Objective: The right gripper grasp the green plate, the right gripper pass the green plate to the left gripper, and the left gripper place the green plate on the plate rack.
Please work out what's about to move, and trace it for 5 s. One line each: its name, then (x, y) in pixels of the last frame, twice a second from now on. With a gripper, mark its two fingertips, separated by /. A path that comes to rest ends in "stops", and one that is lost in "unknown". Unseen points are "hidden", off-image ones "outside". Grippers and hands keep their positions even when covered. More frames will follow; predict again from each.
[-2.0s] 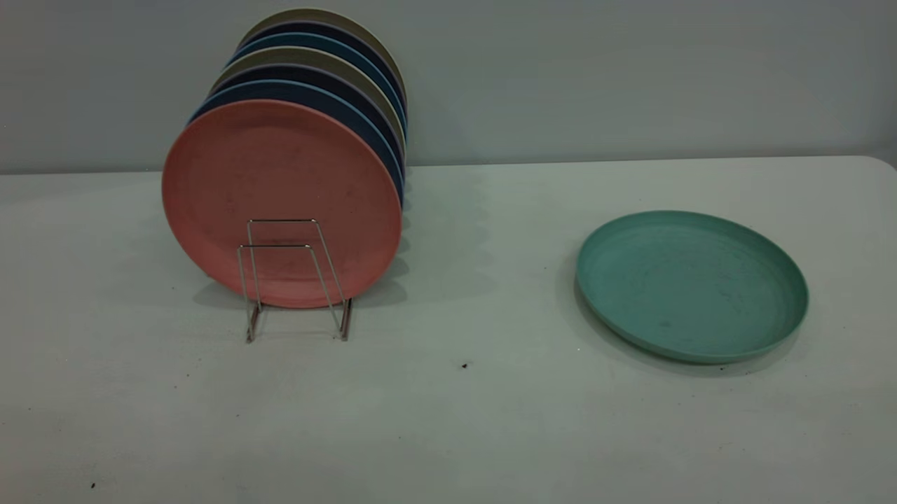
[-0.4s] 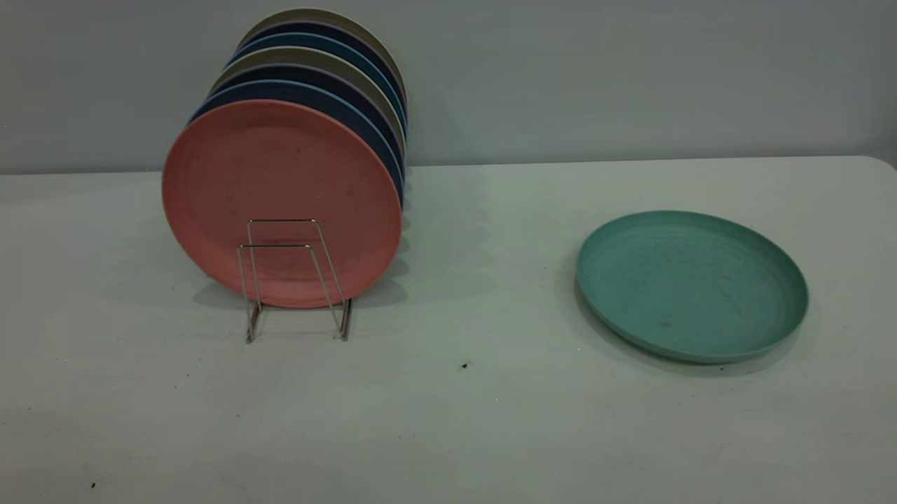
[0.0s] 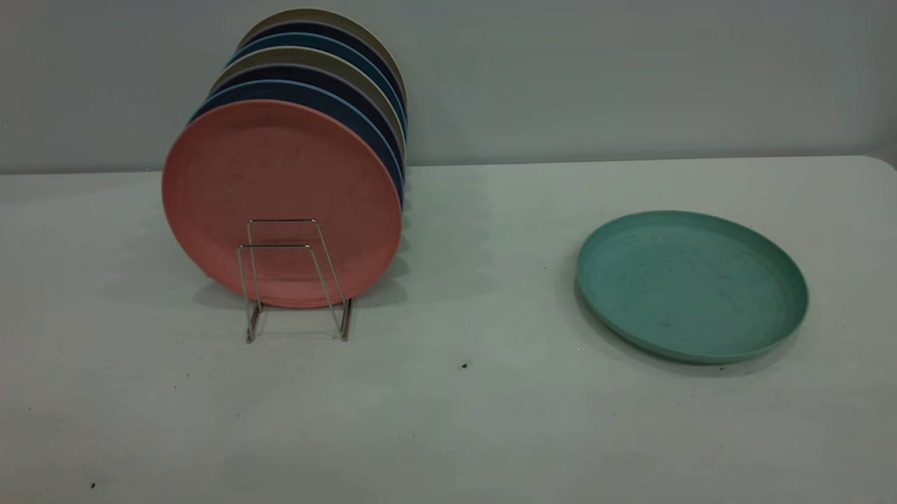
green plate: (692, 286) (692, 286) (692, 286) (692, 286) (692, 286) (692, 286) (688, 285) (674, 284) (683, 272) (582, 248) (418, 246)
robot's left gripper: outside outside outside outside outside outside outside outside outside/(22, 159) (110, 192)/(155, 161) (169, 199)/(207, 169)
robot's right gripper: outside outside outside (852, 183)/outside (795, 219)/(833, 234) (799, 249)/(830, 269) (779, 279)/(808, 298) (752, 292)/(763, 300) (776, 272)/(778, 272) (676, 195)/(677, 195) (518, 199)/(519, 199)

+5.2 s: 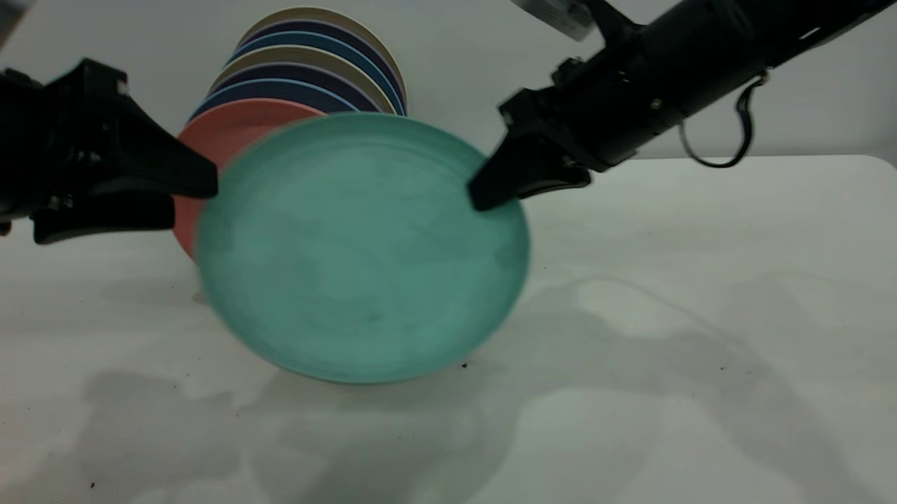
green plate: (363, 248) (280, 225) (251, 231) (205, 167) (173, 94) (210, 74) (220, 70) (232, 127) (244, 181) (258, 212) (273, 228)
robot's left gripper: (177, 211)/(214, 181) (217, 204)/(228, 194) (199, 180)/(208, 179) (171, 105)/(174, 112) (163, 11)/(162, 22) outside outside/(220, 3) (235, 56)/(234, 67) (251, 130)/(250, 140) (256, 118)/(256, 144) (269, 48)/(268, 82)
robot's right gripper: (478, 195)/(479, 195) (416, 171)/(424, 173) (502, 179)/(549, 190) (653, 188)/(687, 199) (684, 193)/(719, 201) stops

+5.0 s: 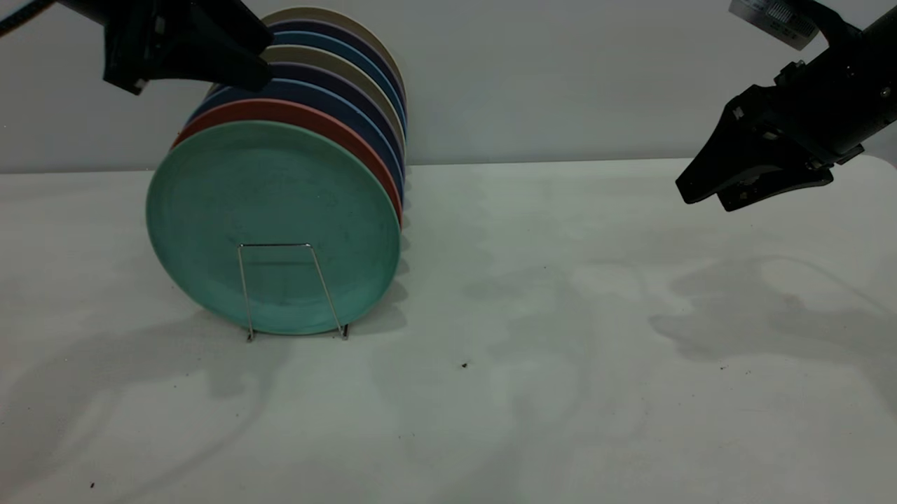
robot's left gripper: (269, 48)/(268, 82) (208, 20)/(239, 37) outside/(63, 61) outside outside outside outside outside outside outside outside
robot's right gripper: (684, 194)/(720, 202) (669, 179)/(704, 192) (800, 120)/(855, 103) outside outside outside outside outside outside outside outside

